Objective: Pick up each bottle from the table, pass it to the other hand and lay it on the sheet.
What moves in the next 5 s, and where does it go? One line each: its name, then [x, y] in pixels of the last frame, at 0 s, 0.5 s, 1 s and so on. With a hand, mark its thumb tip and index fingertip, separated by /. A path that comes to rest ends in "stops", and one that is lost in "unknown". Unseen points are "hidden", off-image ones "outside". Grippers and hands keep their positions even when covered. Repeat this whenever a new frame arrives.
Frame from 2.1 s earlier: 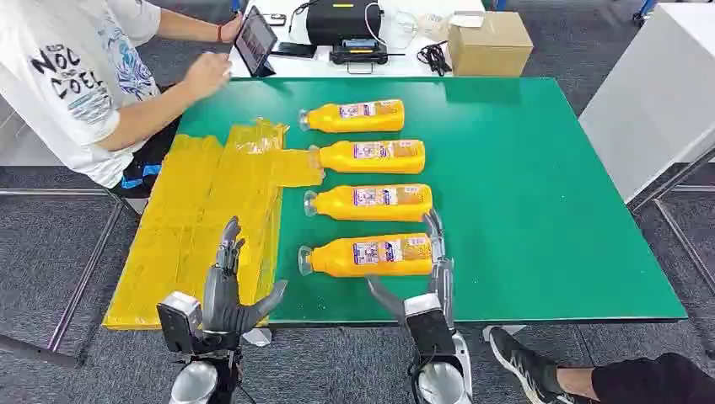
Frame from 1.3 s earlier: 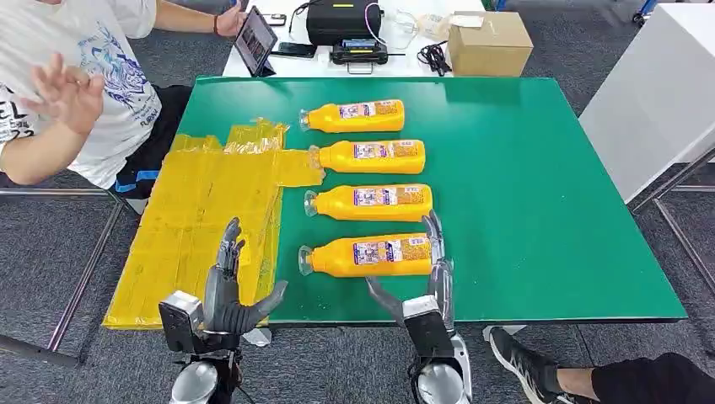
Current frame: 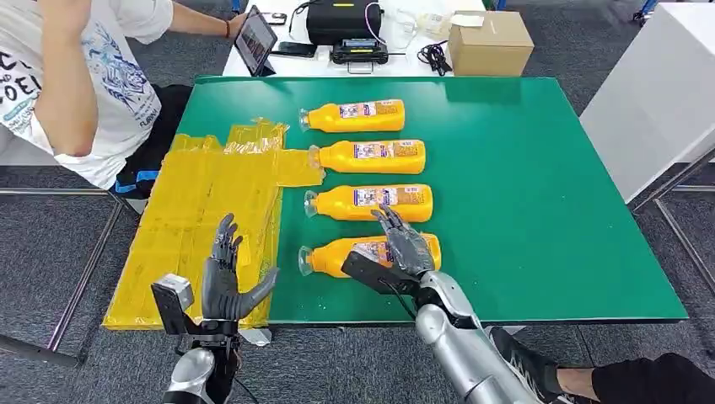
orange bottle: [373, 256] [373, 256] [375, 254] [376, 253] [378, 252] [378, 252] [378, 252] [380, 251] [381, 249] [371, 244] [365, 229]
left robot hand: [276, 270]/[230, 215] [278, 265]/[231, 211] [278, 263]/[232, 209] [278, 261]/[233, 209] [278, 260]/[234, 209] [277, 260]/[232, 210] [275, 263]/[231, 214] [277, 269]/[234, 219] [280, 278]/[237, 229] [275, 282]/[231, 233] [259, 284]/[211, 237]
right robot hand: [360, 266]/[382, 205] [362, 272]/[363, 206] [368, 274]/[359, 211] [375, 274]/[359, 216] [381, 274]/[362, 218] [389, 273]/[370, 218] [399, 278]/[381, 223] [405, 279]/[387, 228] [407, 276]/[390, 228] [397, 276]/[388, 223] [378, 269]/[395, 207]
human hand on the left: outside [156, 45]/[147, 13] [153, 47]/[149, 30] [148, 49]/[152, 51] [146, 60]/[153, 73] [142, 64]/[146, 69] [144, 63]/[149, 70] [145, 62]/[149, 69] [146, 60]/[151, 67] [145, 57]/[150, 64] [219, 105]/[222, 119]

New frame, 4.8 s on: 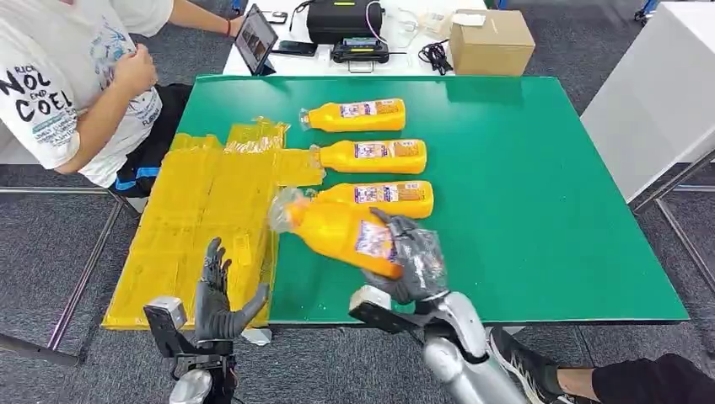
orange bottle: [343, 233] [399, 222] [380, 237] [330, 267] [315, 276] [298, 287] [277, 299] [265, 305] [258, 301] [246, 278] [231, 258]
orange bottle: [371, 200] [371, 200] [392, 253] [397, 261] stops
orange bottle: [369, 156] [369, 156] [369, 156] [369, 156] [381, 186] [387, 197] [390, 202] stops
orange bottle: [354, 116] [354, 116] [354, 116] [354, 116] [354, 116] [355, 116] [357, 116] [372, 139] [387, 162] stops
left robot hand: [265, 287]/[217, 239] [251, 279]/[202, 234] [268, 291]/[236, 232] [304, 315]/[267, 259] [315, 325]/[275, 270] [310, 323]/[276, 262] [302, 320]/[277, 251] [290, 321]/[274, 260] [280, 317]/[267, 269] [275, 287]/[255, 245] [266, 262]/[232, 223]
right robot hand: [366, 276]/[374, 211] [394, 259]/[426, 202] [377, 276]/[408, 219] [339, 308]/[353, 246] [326, 317]/[335, 256] [312, 326]/[318, 266] [296, 336]/[298, 278] [286, 344]/[283, 281] [287, 341]/[284, 270] [310, 309]/[337, 228] [360, 290]/[392, 200]
human hand on the left: [143, 47]/[150, 57] [332, 193]/[331, 213] [339, 237]/[344, 260] [339, 162]/[347, 181] [340, 173]/[350, 189] [338, 154]/[343, 173] [335, 120]/[333, 143] [339, 127]/[342, 143] [322, 135]/[333, 143] [212, 86]/[219, 95] [158, 58]/[165, 67]

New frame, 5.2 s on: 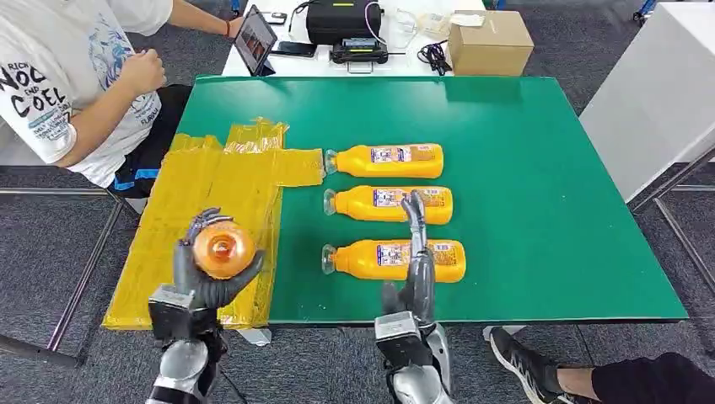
orange bottle: [225, 251] [210, 219] [188, 223] [175, 227] [184, 231] [193, 235] [197, 223] [199, 201] [201, 179] [204, 161] [208, 144]
left robot hand: [261, 253]/[219, 214] [231, 244]/[237, 198] [214, 249]/[221, 205] [204, 253]/[210, 210] [218, 258]/[223, 205] [233, 261]/[236, 200] [226, 245]/[211, 186] [207, 218]/[165, 163] [189, 191]/[120, 140] [192, 200]/[119, 150] [200, 218]/[128, 168]
right robot hand: [388, 286]/[414, 192] [395, 276]/[420, 171] [376, 269]/[392, 161] [347, 270]/[354, 161] [328, 272]/[329, 171] [326, 269]/[326, 177] [318, 271]/[327, 183] [306, 276]/[328, 187] [294, 281]/[329, 192] [320, 274]/[353, 194] [357, 264]/[381, 195]
human hand on the left: [152, 51]/[160, 60] [153, 57]/[161, 65] [154, 58]/[161, 66] [154, 57]/[160, 65] [154, 58]/[160, 66] [152, 62]/[159, 71] [152, 83]/[158, 95] [154, 116]/[160, 133] [156, 149]/[162, 171] [151, 124]/[159, 144] [144, 86]/[155, 100]

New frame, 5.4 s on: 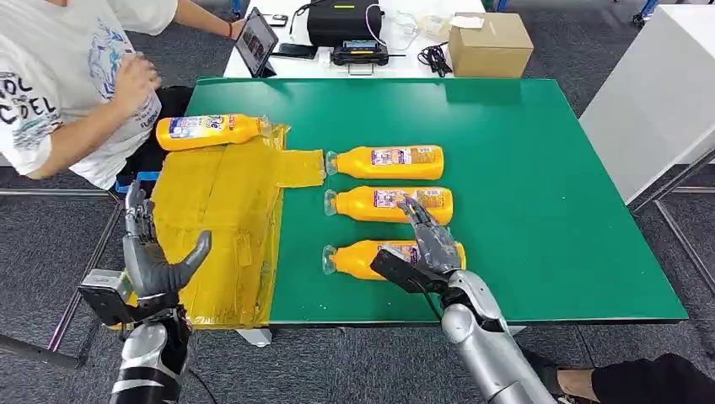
orange bottle: [397, 260] [397, 259] [397, 258] [399, 258] [400, 258] [395, 255] [397, 239] [418, 204] [420, 187] [346, 239] [290, 273]
left robot hand: [207, 233]/[136, 183] [223, 235]/[159, 184] [235, 237]/[174, 186] [236, 238]/[176, 188] [236, 238]/[175, 189] [238, 239]/[178, 190] [241, 241]/[183, 192] [244, 243]/[187, 194] [259, 256]/[210, 200] [311, 298]/[291, 215] [316, 300]/[292, 221]
right robot hand: [385, 256]/[404, 196] [381, 274]/[388, 209] [385, 285]/[383, 217] [402, 285]/[393, 219] [412, 285]/[397, 224] [408, 284]/[394, 230] [407, 271]/[406, 220] [418, 239]/[441, 187] [413, 226]/[454, 173] [350, 283]/[375, 227] [312, 322]/[312, 255]
human hand on the left: [139, 55]/[152, 65] [155, 114]/[160, 126] [164, 150]/[165, 163] stops

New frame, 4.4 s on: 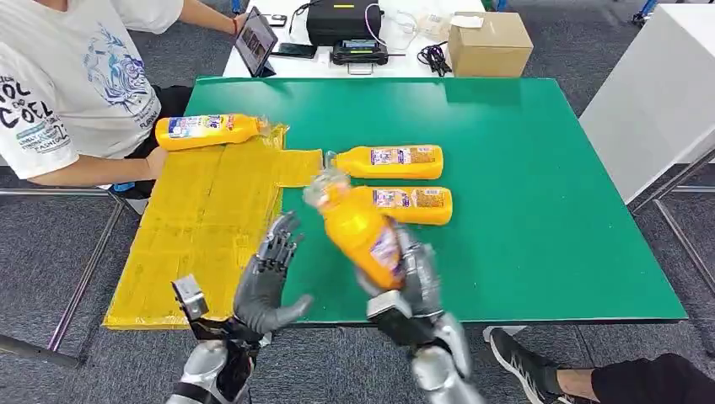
orange bottle: [360, 231] [292, 272] [285, 275] [273, 280] [261, 286] [268, 286] [271, 282] [269, 276] [194, 194] [228, 179] [230, 211]
left robot hand: [309, 298]/[290, 213] [316, 300]/[293, 221] [311, 300]/[289, 223] [294, 297]/[280, 231] [273, 297]/[265, 247] [285, 299]/[272, 248] [285, 290]/[271, 243] [277, 275]/[264, 232] [229, 193]/[192, 160] [248, 212]/[252, 151] [255, 235]/[273, 199]
right robot hand: [360, 273]/[391, 220] [313, 321]/[313, 254] [306, 324]/[307, 256] [291, 326]/[293, 258] [279, 328]/[283, 258] [284, 329]/[305, 253] [299, 320]/[316, 244] [320, 305]/[320, 231] [402, 292]/[417, 169] [406, 290]/[428, 146] [381, 279]/[380, 145]

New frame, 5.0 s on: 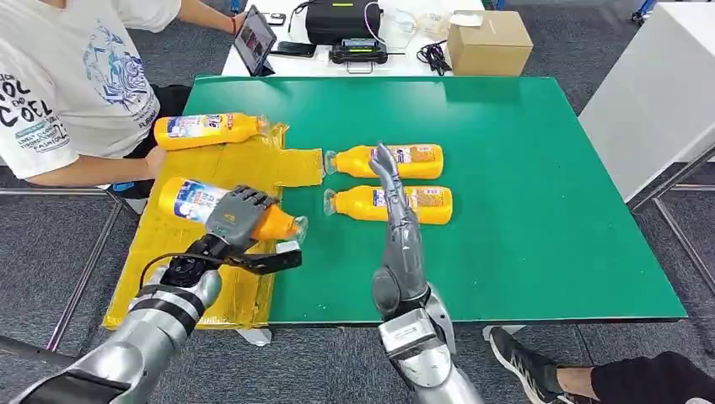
orange bottle: [230, 211] [212, 225] [220, 233] [226, 240] [226, 240] [226, 240] [226, 240] [223, 238] [215, 186] [210, 152] [209, 151]
orange bottle: [391, 204] [391, 204] [391, 204] [391, 204] [391, 204] [395, 208] [402, 264] [402, 264] [402, 264] [402, 262] [403, 258]
left robot hand: [255, 235]/[273, 199] [236, 252]/[256, 217] [252, 259]/[265, 214] [267, 259]/[269, 204] [275, 261]/[266, 195] [267, 249]/[252, 182] [219, 199]/[166, 150] [206, 219]/[147, 175] [215, 241]/[152, 189] [232, 253]/[171, 193] [245, 257]/[188, 196]
right robot hand: [381, 279]/[380, 145] [372, 277]/[371, 152] [361, 274]/[354, 161] [341, 270]/[339, 170] [305, 278]/[340, 174] [295, 277]/[337, 180] [293, 289]/[331, 193] [326, 283]/[382, 197] [354, 279]/[395, 202] [371, 277]/[392, 205] [382, 276]/[395, 207]
human hand on the left: [163, 150]/[164, 163] [164, 150]/[165, 163] [164, 150]/[165, 163] [164, 134]/[167, 147] [160, 57]/[168, 69] [335, 187]/[345, 219] [341, 244]/[350, 277] [249, 223]/[244, 250] [202, 169]/[203, 188] [187, 141]/[195, 157] [174, 147]/[181, 161]

